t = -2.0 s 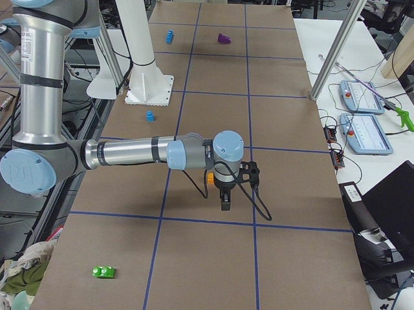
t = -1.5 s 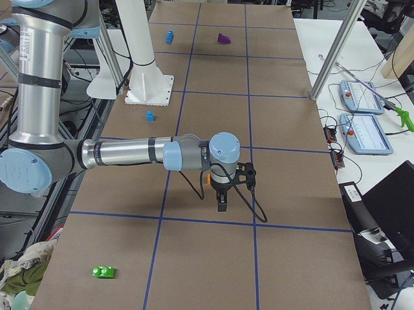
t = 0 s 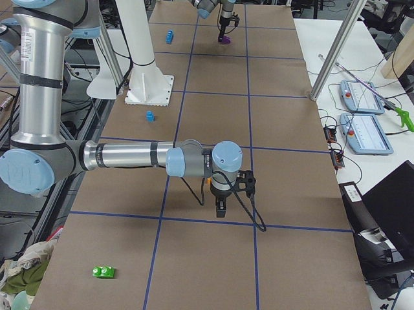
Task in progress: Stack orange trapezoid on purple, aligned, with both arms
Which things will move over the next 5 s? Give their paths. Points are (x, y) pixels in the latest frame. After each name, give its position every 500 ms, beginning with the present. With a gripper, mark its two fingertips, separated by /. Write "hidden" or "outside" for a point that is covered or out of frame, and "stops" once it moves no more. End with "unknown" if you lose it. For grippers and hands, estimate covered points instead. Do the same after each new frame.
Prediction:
purple trapezoid block: (224, 39) (227, 39) (229, 41) (226, 62) (224, 82) (224, 95) stops
robot's left gripper: (221, 37)/(219, 42) (219, 40)/(218, 42) (223, 43)/(222, 45) (216, 68)/(216, 71) (215, 90)/(215, 94) (217, 95)/(217, 99) (221, 92)/(221, 96) (220, 93)/(220, 97) (221, 91)/(220, 97) (224, 84)/(224, 94) (226, 76)/(227, 84)
robot's right gripper: (219, 191)/(219, 213) (219, 191)/(219, 213) (221, 192)/(222, 214) (219, 193)/(220, 215) (214, 193)/(216, 215) (213, 194)/(215, 217) (213, 194)/(215, 217) (213, 194)/(215, 217) (213, 194)/(215, 216) (213, 190)/(216, 212) (219, 175)/(219, 195)

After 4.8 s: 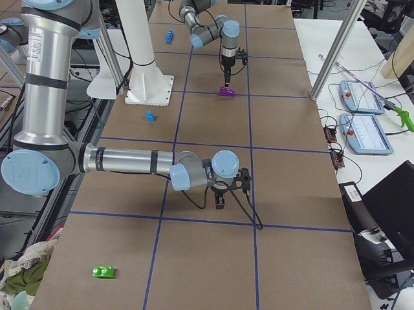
orange trapezoid block: hidden hidden (214, 179) (214, 179) (214, 179) (214, 179) (220, 167) (228, 142) (225, 110) (223, 86) (223, 85)
robot's left gripper: (225, 79)/(226, 87) (226, 75)/(227, 83) (226, 75)/(227, 83) (225, 75)/(226, 84) (225, 75)/(226, 84) (224, 76)/(226, 84) (225, 75)/(226, 84) (224, 70)/(225, 78) (223, 56)/(222, 64) (224, 48)/(222, 56) (224, 48)/(222, 56)
robot's right gripper: (217, 182)/(218, 203) (220, 168)/(220, 187) (217, 163)/(218, 180) (213, 165)/(215, 181) (210, 171)/(213, 186) (209, 175)/(211, 187) (214, 171)/(215, 176) (227, 140)/(227, 145) (224, 104)/(224, 109) (220, 83)/(219, 87) (220, 83)/(220, 86)

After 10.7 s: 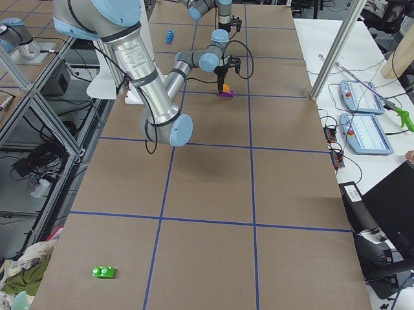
robot's left gripper: (225, 46)/(223, 53) (235, 23)/(233, 29) (238, 3)/(237, 9) outside/(232, 1) outside outside outside stops
robot's right gripper: (222, 82)/(221, 93) (228, 104)/(228, 117) (236, 143)/(238, 161) (233, 191)/(235, 213) (232, 198)/(233, 221) (232, 200)/(233, 223) stops

